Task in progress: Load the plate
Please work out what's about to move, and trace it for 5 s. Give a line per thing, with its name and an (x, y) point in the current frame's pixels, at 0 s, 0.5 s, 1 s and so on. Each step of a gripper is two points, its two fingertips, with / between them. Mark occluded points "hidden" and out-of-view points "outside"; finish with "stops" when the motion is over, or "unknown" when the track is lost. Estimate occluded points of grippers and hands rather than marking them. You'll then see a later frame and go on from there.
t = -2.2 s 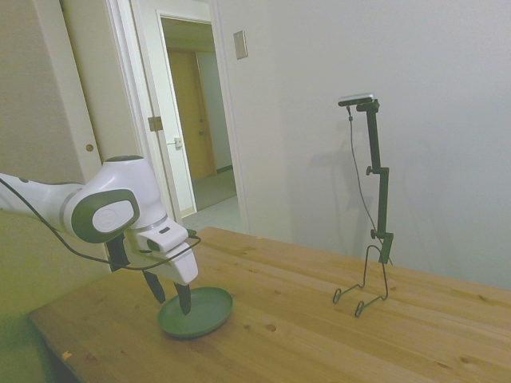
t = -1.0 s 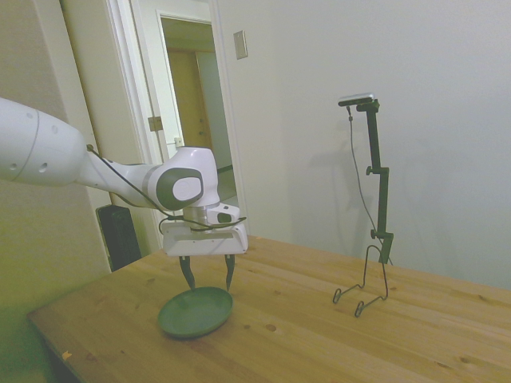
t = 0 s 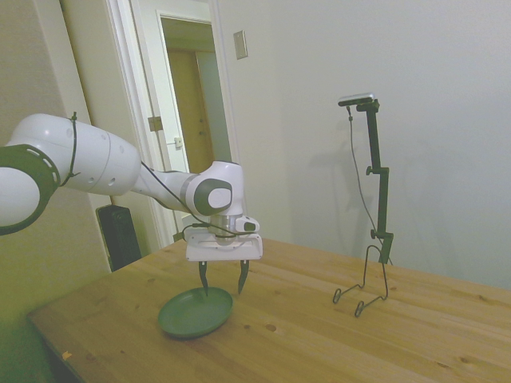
green plate: (196, 312) (195, 312) (192, 314) (187, 316) (182, 313) (178, 309) (173, 301) (170, 293) (183, 289) (232, 276) (281, 265)
robot gripper: (207, 296)/(239, 294) (200, 301)/(232, 299) (196, 302)/(225, 299) (203, 302)/(220, 300) (206, 299)/(216, 298) (209, 295)/(214, 295) (208, 285)/(210, 285) (205, 274)/(208, 274) (219, 268)/(222, 269) (267, 252)/(270, 253) (315, 235)/(318, 236)

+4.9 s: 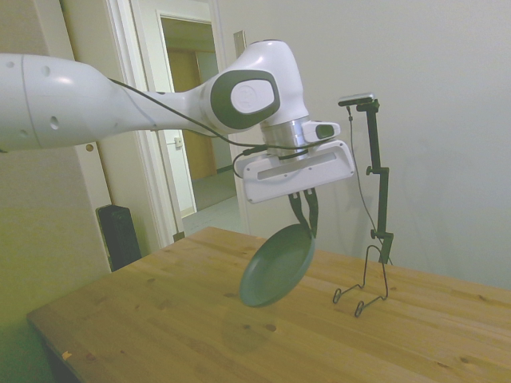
green plate: (277, 265) (299, 267) (321, 265) (339, 252) (366, 234) (395, 231) (392, 230) (376, 235) (370, 241) (374, 243) (377, 251)
robot gripper: (311, 235)/(315, 237) (329, 232)/(332, 232) (345, 226)/(349, 225) (360, 213)/(364, 212) (381, 195)/(384, 193) (397, 193)/(400, 191) (390, 192)/(392, 191) (374, 197)/(377, 196) (369, 202)/(371, 201) (372, 205)/(374, 203) (372, 214)/(374, 212)

